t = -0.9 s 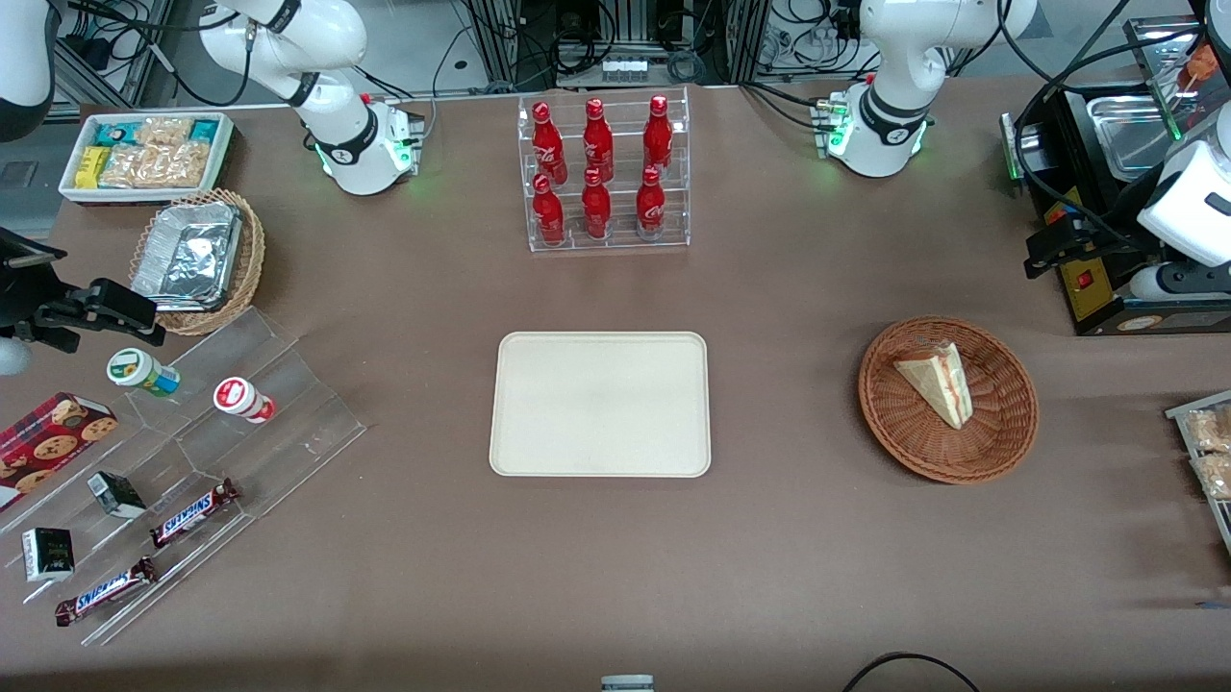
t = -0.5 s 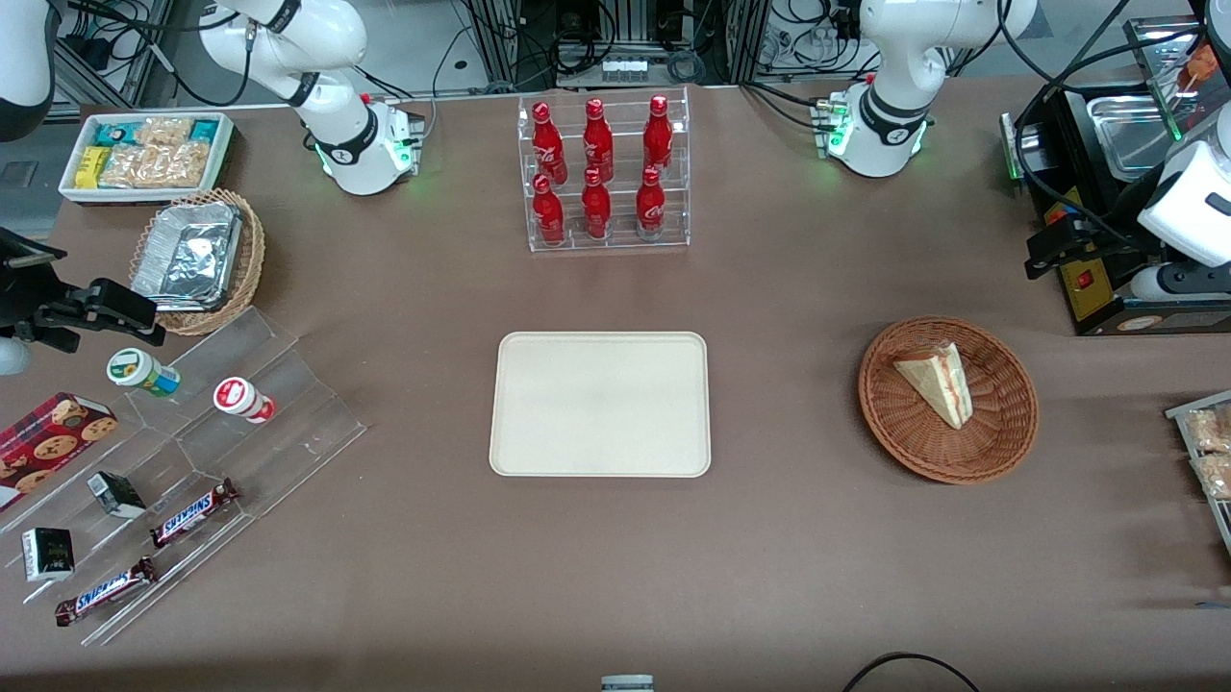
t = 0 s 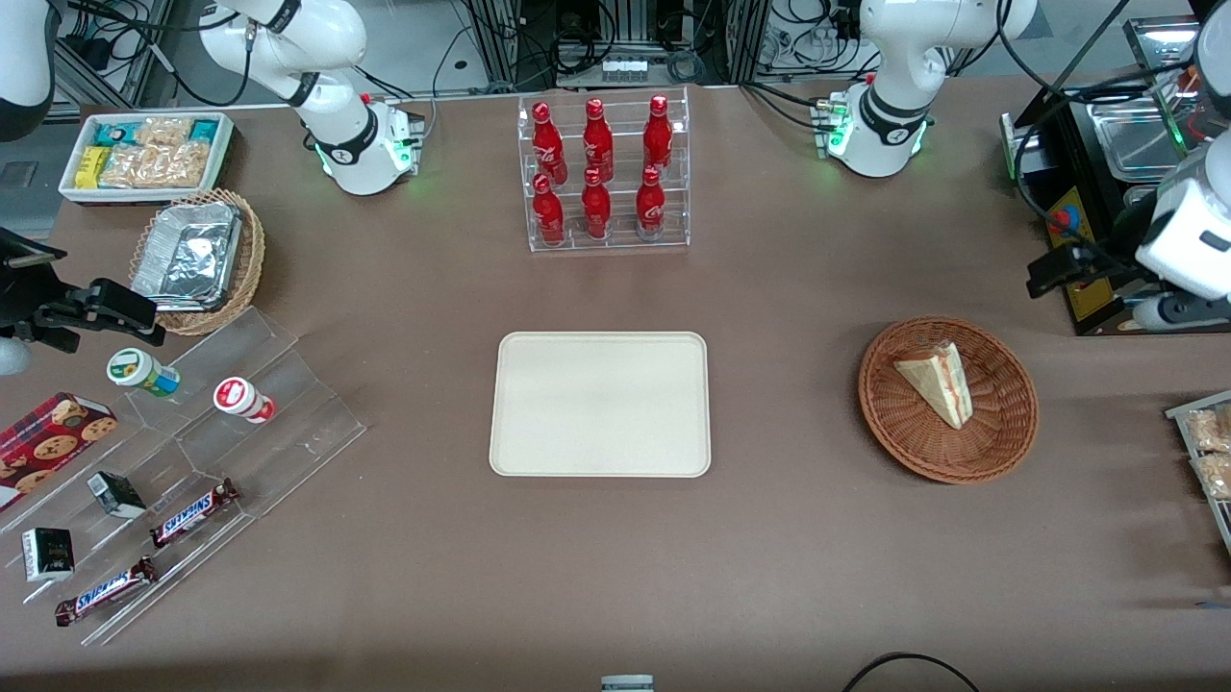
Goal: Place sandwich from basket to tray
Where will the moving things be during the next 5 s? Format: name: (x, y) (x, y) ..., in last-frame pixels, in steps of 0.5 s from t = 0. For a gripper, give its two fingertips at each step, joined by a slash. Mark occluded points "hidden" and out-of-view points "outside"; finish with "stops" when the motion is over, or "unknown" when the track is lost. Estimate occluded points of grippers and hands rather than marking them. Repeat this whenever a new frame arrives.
triangular sandwich: (937, 383) (937, 383) (937, 383) (937, 383) (937, 383) (937, 381) (925, 381) (855, 388) (741, 399) (684, 404) (668, 407)
gripper: (1033, 291)/(1109, 281) (1028, 344)/(1093, 324) (962, 388)/(1008, 358) (936, 383)/(976, 353) (927, 387)/(966, 357) (926, 384)/(949, 366) (935, 374)/(952, 363) (847, 381)/(865, 374) (739, 381)/(754, 380) (678, 385)/(694, 386) (661, 391)/(677, 392)

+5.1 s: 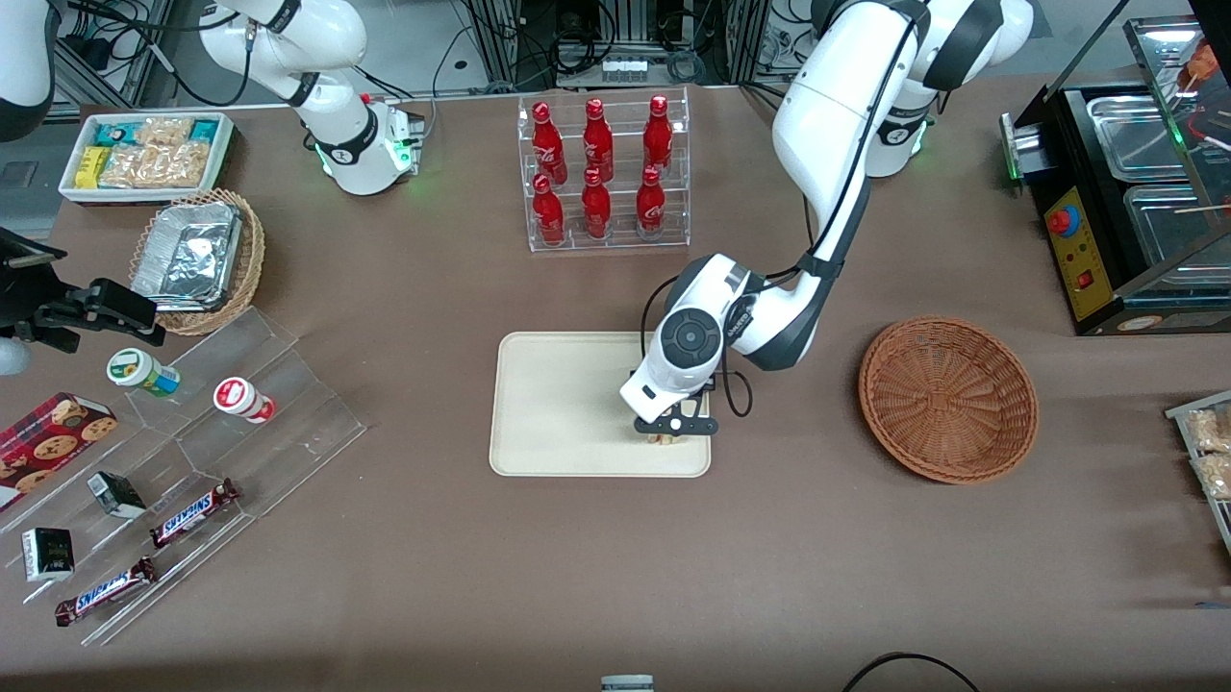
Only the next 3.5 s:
gripper: (659, 391)/(675, 391) (654, 395)/(672, 394) (658, 397)/(677, 397) (646, 398)/(684, 399) (708, 399)/(767, 392) (835, 389)/(899, 377) (949, 355)/(1018, 340) (1013, 296)/(1088, 282)

